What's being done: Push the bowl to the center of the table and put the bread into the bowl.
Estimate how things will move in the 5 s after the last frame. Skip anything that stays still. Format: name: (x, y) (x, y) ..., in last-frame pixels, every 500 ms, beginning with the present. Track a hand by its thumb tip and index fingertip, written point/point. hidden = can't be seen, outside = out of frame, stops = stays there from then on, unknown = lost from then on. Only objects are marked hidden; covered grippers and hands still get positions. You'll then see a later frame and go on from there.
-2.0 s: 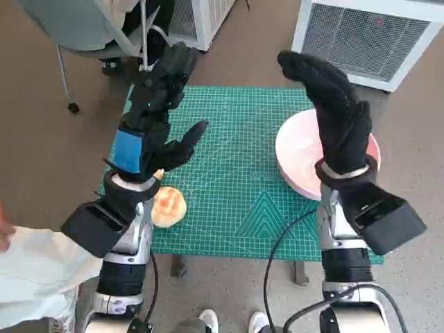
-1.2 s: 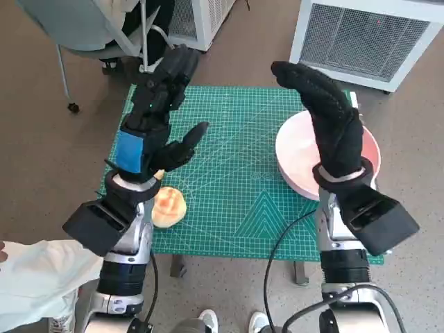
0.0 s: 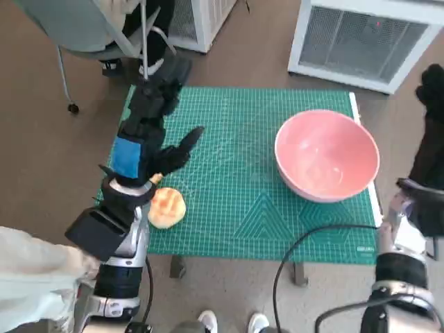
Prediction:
pink bowl: (328, 155) (328, 155) (328, 155) (315, 155) (291, 154) (273, 155) (262, 155) stops
left robot hand: (202, 128)/(189, 60) (199, 129)/(185, 63) (198, 129)/(185, 64) (197, 130)/(185, 64) (193, 131)/(182, 65) (189, 133)/(176, 65) (182, 134)/(168, 68) (150, 132)/(137, 69) (119, 130)/(106, 69) (112, 148)/(105, 91) (111, 169)/(114, 116)
right robot hand: (443, 114)/(429, 69) (443, 125)/(429, 103) (435, 130)/(402, 121) (409, 133)/(379, 126) (388, 117)/(359, 112) (370, 107)/(340, 102) (356, 103)/(325, 100) (364, 80)/(321, 69) (373, 58)/(317, 37) (365, 89)/(294, 46) (356, 118)/(276, 64)

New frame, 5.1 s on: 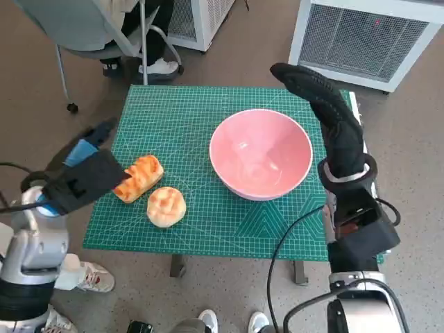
oblong striped bread: (136, 179) (136, 179) (136, 179) (136, 179) (137, 175) (139, 156) (156, 129) (209, 106) (256, 119) (266, 149) (267, 160)
left robot hand: (111, 173)/(116, 121) (127, 180)/(129, 129) (141, 185)/(142, 137) (150, 186)/(149, 145) (150, 183)/(152, 145) (151, 168)/(155, 128) (170, 146)/(175, 102) (223, 125)/(234, 80) (261, 136)/(282, 93) (253, 161)/(283, 121) (236, 173)/(268, 111)
right robot hand: (354, 123)/(272, 68) (355, 126)/(274, 70) (354, 128)/(274, 72) (354, 129)/(273, 73) (354, 128)/(274, 72) (354, 128)/(275, 72) (356, 128)/(278, 71) (360, 127)/(283, 70) (365, 127)/(288, 70) (372, 129)/(295, 69) (372, 130)/(297, 70)

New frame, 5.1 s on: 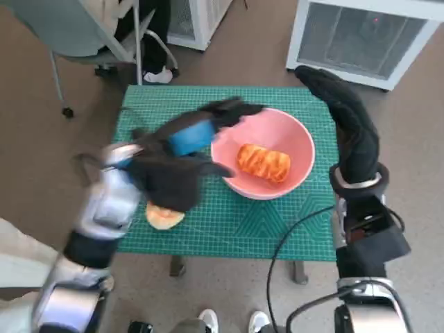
round bread bun: (166, 207) (166, 207) (166, 207) (167, 207) (168, 205) (167, 189) (176, 150) (215, 116) (234, 143) (250, 167) (253, 174)
left robot hand: (232, 174)/(264, 108) (173, 199)/(198, 130) (158, 218)/(182, 156) (158, 232)/(182, 177) (167, 227)/(187, 180) (171, 210)/(187, 169) (180, 174)/(196, 130) (220, 140)/(239, 91) (232, 157)/(260, 115) (244, 166)/(274, 124) (245, 139)/(252, 70)

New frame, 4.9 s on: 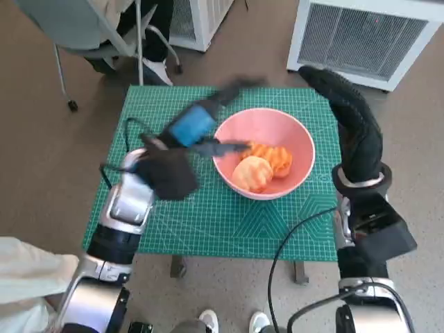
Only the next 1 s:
left robot hand: (250, 146)/(264, 81) (225, 110)/(201, 28) (212, 113)/(193, 35)
right robot hand: (376, 130)/(300, 70) (374, 114)/(300, 55) (381, 100)/(295, 39)

